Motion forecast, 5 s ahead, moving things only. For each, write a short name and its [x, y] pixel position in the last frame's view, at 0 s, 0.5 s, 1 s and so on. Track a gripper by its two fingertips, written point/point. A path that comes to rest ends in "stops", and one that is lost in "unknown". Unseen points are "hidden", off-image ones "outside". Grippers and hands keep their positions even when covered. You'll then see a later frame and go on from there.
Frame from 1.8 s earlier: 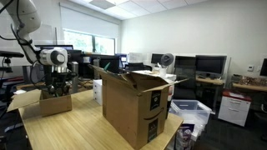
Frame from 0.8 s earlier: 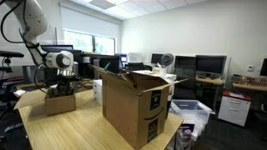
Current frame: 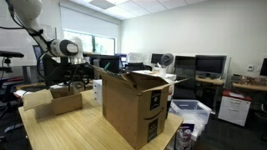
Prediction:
gripper: [85, 90]/[70, 91] [84, 97]/[72, 97] [75, 109]/[68, 109] [59, 122]/[59, 122] [54, 125]/[53, 124] [55, 122]/[55, 122] [50, 122]/[50, 122] [46, 120]/[45, 120] [44, 117]/[44, 117] [46, 112]/[46, 112] [45, 110]/[45, 109]

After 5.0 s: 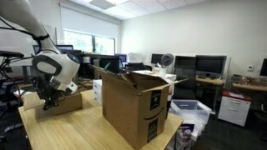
gripper: [45, 110]/[45, 109] [46, 106]/[46, 106] [45, 100]/[45, 100] [44, 98]/[44, 98] [41, 102]/[40, 99] [43, 113]/[41, 104] [41, 119]/[39, 106] [37, 121]/[36, 110] [35, 113]/[35, 109] [36, 109]/[36, 108] [41, 107]/[41, 107]

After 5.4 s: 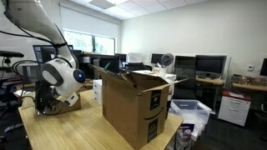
gripper: [44, 107]/[44, 107] [45, 104]/[45, 103] [43, 101]/[43, 101] [46, 105]/[46, 104] [42, 105]/[42, 104] [38, 100]/[38, 100] [40, 97]/[41, 96] [41, 93]/[41, 92] [40, 90]/[41, 90] [43, 87]/[43, 87] [47, 84]/[47, 84]

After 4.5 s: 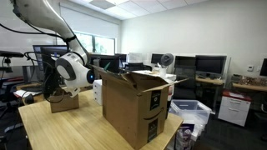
small cardboard box: [63, 97] [64, 97] [66, 95] [67, 94] [68, 93] [68, 93] [68, 93] [69, 94] [70, 95] [74, 98] [78, 99]
gripper: [43, 87]/[43, 87] [47, 84]/[47, 83] [53, 81]/[53, 81] [57, 81]/[57, 81] [61, 82]/[61, 81] [66, 85]/[66, 85] [69, 89]/[68, 88] [69, 91]/[69, 91] [72, 93]/[72, 93] [79, 99]/[78, 99] [84, 102]/[84, 102]

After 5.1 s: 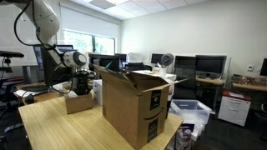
gripper: [82, 102]/[82, 102] [76, 95]/[76, 95] [78, 96]/[77, 96] [86, 99]/[86, 99] [81, 96]/[81, 96] [77, 87]/[77, 87] [81, 84]/[81, 84] [85, 84]/[84, 82] [88, 78]/[83, 76] [92, 70]/[85, 69] [94, 66]/[87, 66]

